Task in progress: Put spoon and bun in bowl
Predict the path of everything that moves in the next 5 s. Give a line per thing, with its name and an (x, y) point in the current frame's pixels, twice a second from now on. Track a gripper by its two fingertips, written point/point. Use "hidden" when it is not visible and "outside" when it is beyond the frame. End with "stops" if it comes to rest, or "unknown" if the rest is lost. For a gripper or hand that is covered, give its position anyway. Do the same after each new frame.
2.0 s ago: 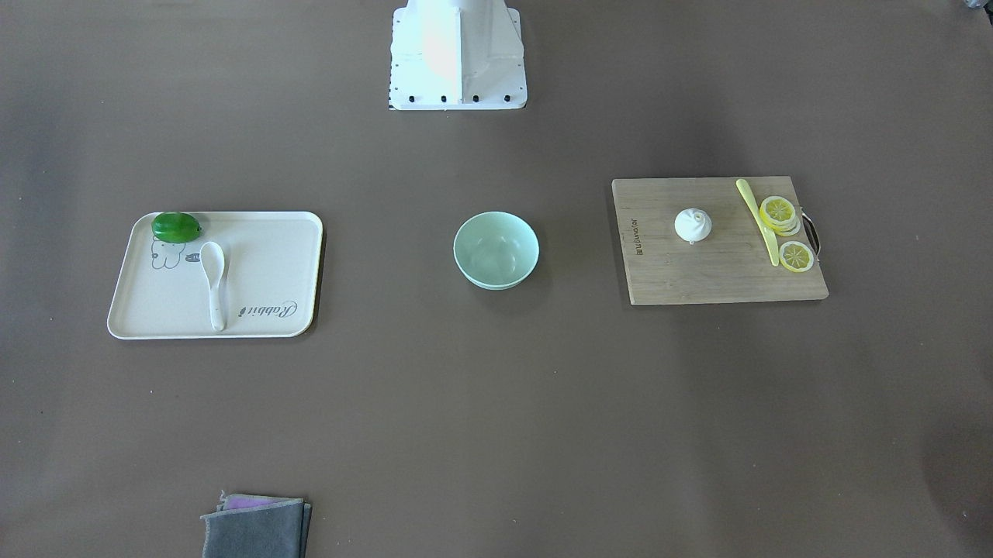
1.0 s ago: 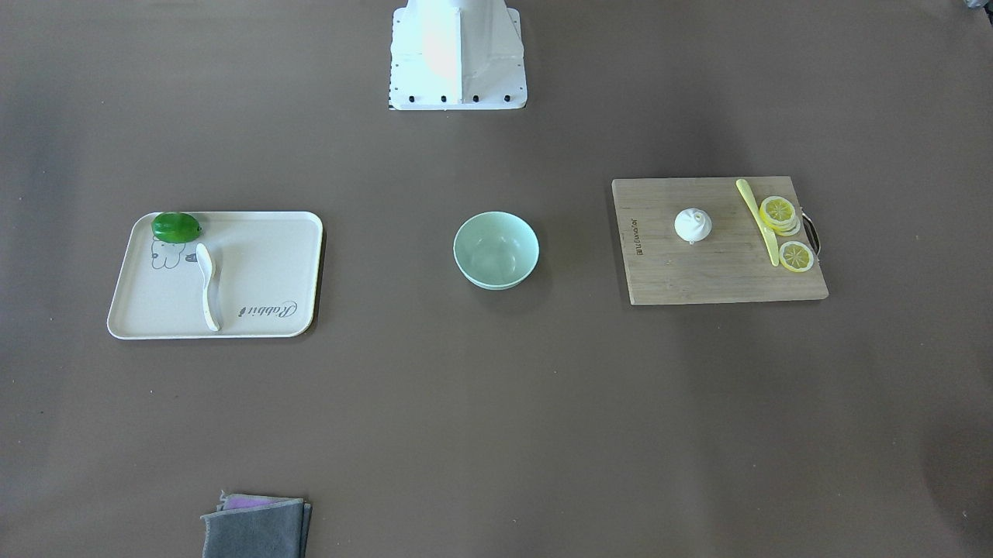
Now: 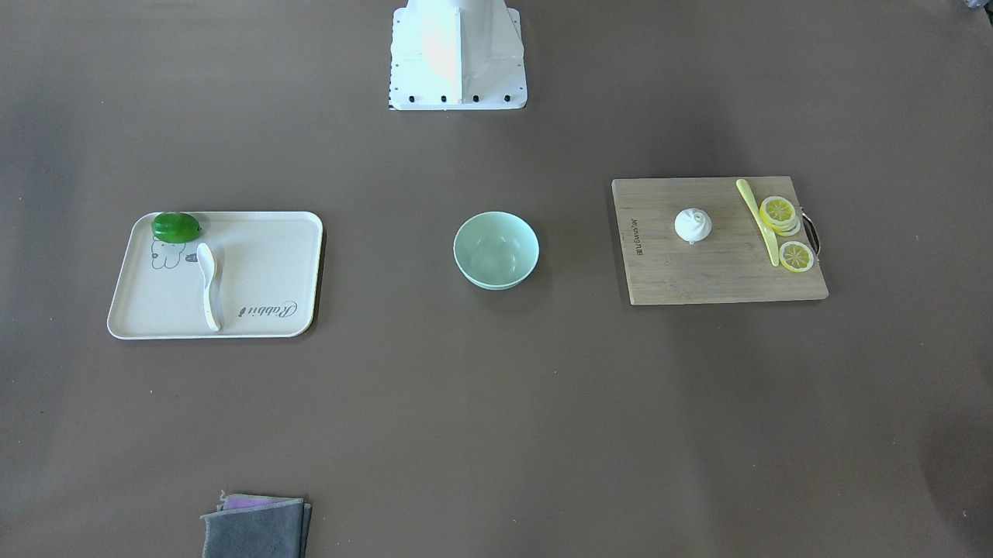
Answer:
white spoon: (209, 284) (211, 283) (212, 282) (213, 282) (213, 282) (213, 282) (213, 282) (213, 282) (214, 284) (249, 280) (294, 272)
robot's left gripper: outside outside/(986, 223) outside/(955, 241) (985, 285)/(920, 270) (954, 292)/(891, 276) (912, 298)/(852, 279) (887, 301)/(827, 282) (877, 303)/(818, 282) (875, 303)/(816, 282) (850, 296)/(792, 275) (805, 254)/(752, 236)
robot's right gripper: outside outside (27, 273)/outside (143, 284)/(77, 306) (217, 294)/(156, 311) (242, 290)/(185, 305) (244, 289)/(189, 303) (237, 295)/(197, 305) (226, 301)/(216, 303) (251, 303)/(240, 305) (304, 292)/(293, 293)

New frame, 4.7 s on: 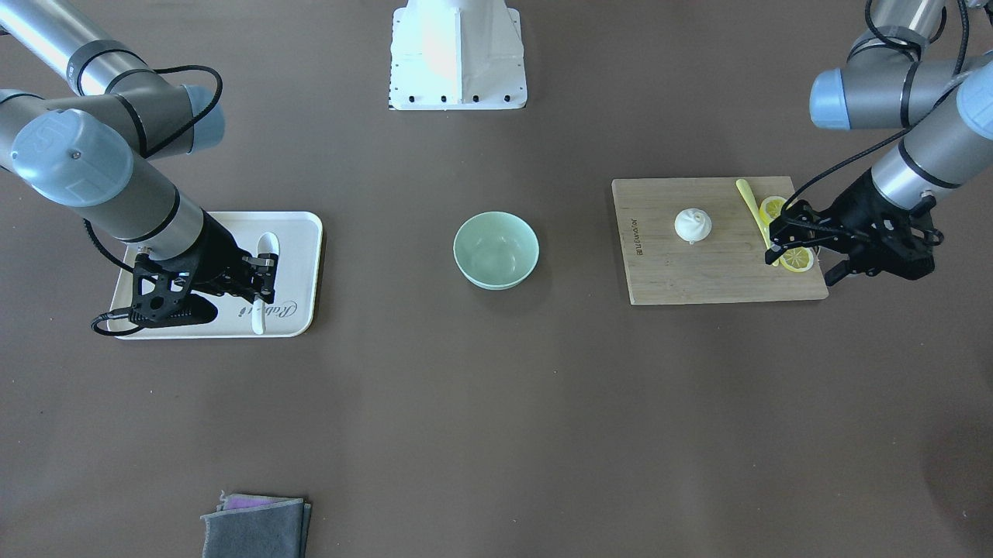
white spoon: (264, 279) (316, 266) (368, 253) (400, 245) (432, 239) (463, 245) (484, 267) (493, 266) stops
white bun: (694, 225) (694, 225) (694, 225) (689, 225) (692, 221) (696, 217) (692, 215) (624, 217) (561, 224) (504, 235) (480, 241)
robot's left gripper: (825, 281)/(769, 261) (779, 245)/(728, 229) (728, 232)/(681, 219) (706, 228)/(672, 218) (702, 222)/(692, 219) (707, 217)/(698, 214) (699, 217)/(693, 215) (648, 221)/(643, 219) (541, 224)/(535, 221) (503, 244)/(487, 238) (544, 256)/(493, 240)
robot's right gripper: (271, 299)/(261, 300) (328, 287)/(318, 288) (379, 273)/(369, 274) (404, 266)/(394, 266) (436, 254)/(425, 255) (478, 264)/(467, 265) (492, 282)/(480, 282) (497, 264)/(444, 268) (395, 259)/(336, 264) (292, 255)/(231, 260) (199, 254)/(136, 261)

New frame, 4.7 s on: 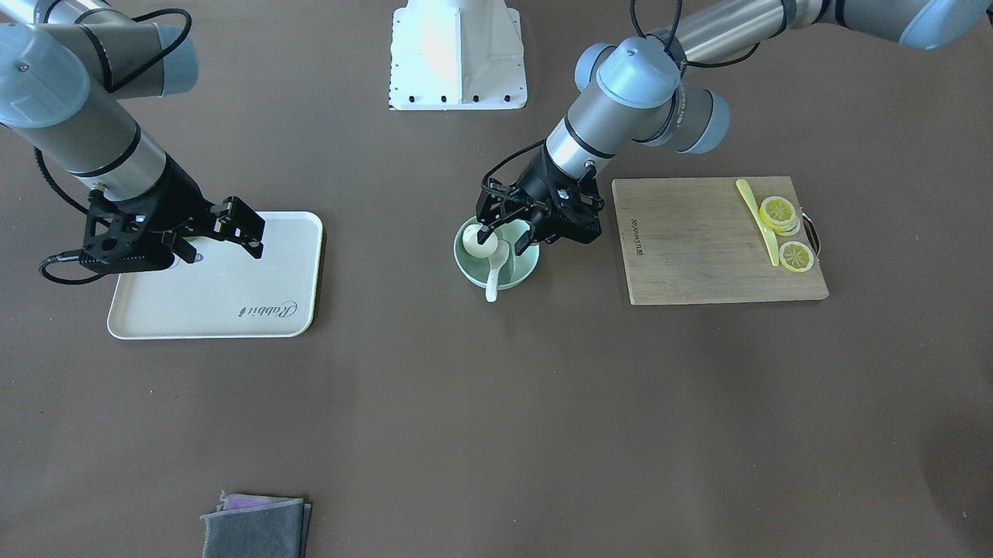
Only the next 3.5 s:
robot's left gripper: (509, 250)/(485, 242) (590, 265)/(536, 247) (772, 293)/(708, 274) outside/(971, 262) outside outside outside outside
robot's right gripper: (259, 254)/(198, 259) (142, 256)/(77, 266) (14, 268)/outside outside outside outside outside outside

